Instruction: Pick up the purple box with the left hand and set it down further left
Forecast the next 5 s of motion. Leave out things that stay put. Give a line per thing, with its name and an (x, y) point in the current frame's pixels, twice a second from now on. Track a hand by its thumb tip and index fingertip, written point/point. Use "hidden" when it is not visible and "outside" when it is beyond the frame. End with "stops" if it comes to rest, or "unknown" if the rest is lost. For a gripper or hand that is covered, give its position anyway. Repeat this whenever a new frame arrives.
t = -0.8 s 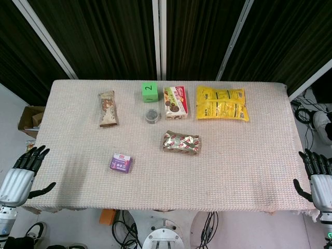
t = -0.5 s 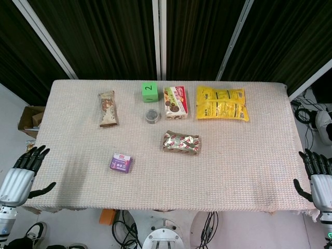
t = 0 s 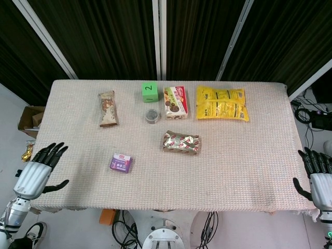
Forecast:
purple box: (121, 163) (121, 163) (121, 163) (121, 163) (121, 160) (109, 153) (103, 154) stops
left robot hand: (68, 181)/(67, 147) (105, 177)/(114, 147) (110, 173)/(122, 145) (113, 171)/(124, 145) (114, 168)/(124, 142) (104, 161)/(117, 137) (98, 161)/(113, 138) (98, 165)/(113, 138) (96, 166)/(111, 136) (96, 166)/(105, 136) (98, 167)/(102, 137)
right robot hand: (295, 178)/(299, 151) (299, 179)/(304, 151) (300, 179)/(305, 151) (301, 179)/(306, 151) (301, 179)/(306, 151) (299, 179)/(303, 151) (300, 179)/(304, 151) (300, 179)/(305, 151) (302, 179)/(307, 151) stops

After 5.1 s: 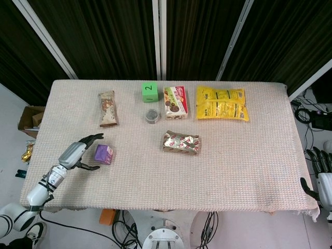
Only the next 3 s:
purple box: (103, 155) (103, 155) (100, 151) hidden hidden (94, 158) (94, 158)
left robot hand: (99, 167)/(103, 137) (102, 164)/(105, 133) (100, 160)/(105, 130) (93, 158)/(103, 134) (95, 162)/(107, 143) (97, 165)/(111, 141) (85, 166)/(93, 133)

